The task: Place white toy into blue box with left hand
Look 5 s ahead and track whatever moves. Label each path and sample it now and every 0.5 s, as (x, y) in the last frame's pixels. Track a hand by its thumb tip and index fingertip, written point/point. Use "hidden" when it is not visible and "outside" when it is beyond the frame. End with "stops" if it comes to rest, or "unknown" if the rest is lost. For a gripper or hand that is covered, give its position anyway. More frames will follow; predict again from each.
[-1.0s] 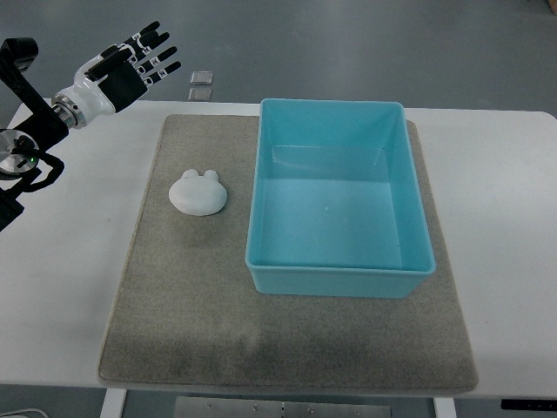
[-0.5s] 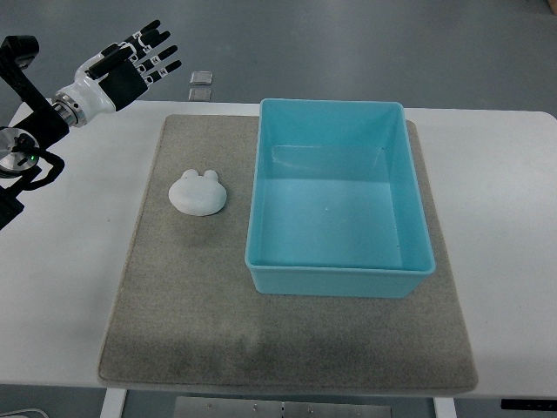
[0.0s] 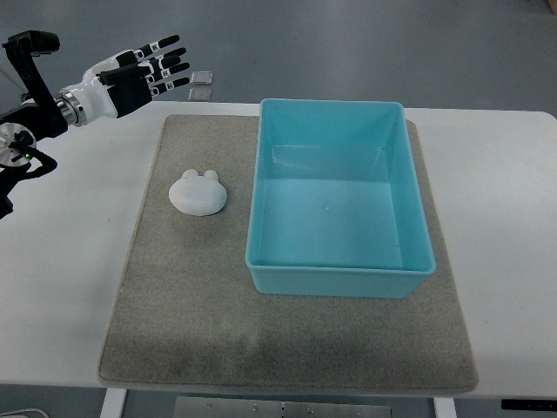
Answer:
white bunny toy: (198, 194) (198, 194) (198, 194) (198, 194) (198, 194) (198, 194) (198, 195) (196, 188) (194, 133) (226, 96) (271, 106)
black and white robot hand: (178, 60)/(178, 37) (178, 96)/(181, 51) (170, 135)/(185, 80) (170, 161)/(194, 98) (178, 185)/(207, 128) (186, 209)/(219, 158) (194, 222)/(224, 182) (198, 200)/(213, 167) (198, 143)/(205, 104) (230, 107)/(240, 63) (275, 118)/(290, 75)

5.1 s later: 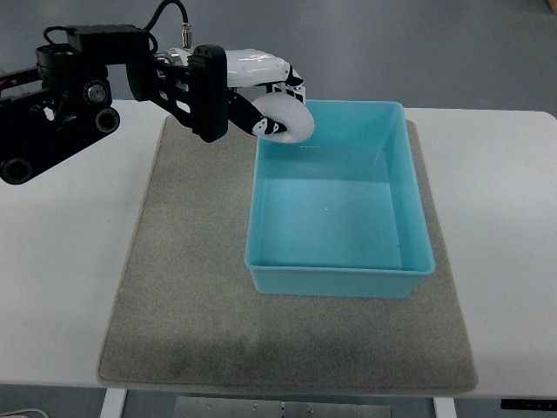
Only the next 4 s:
white bunny toy: (283, 117) (308, 154) (313, 202) (300, 214) (295, 203) stops
black and white robot hand: (286, 129)/(303, 86) (309, 167)/(328, 125) (301, 187)/(357, 119) (298, 127)/(324, 42) (234, 48)/(223, 1) (169, 17)/(155, 5) (161, 44)/(154, 32) (154, 36)/(155, 24) (152, 28)/(152, 15)

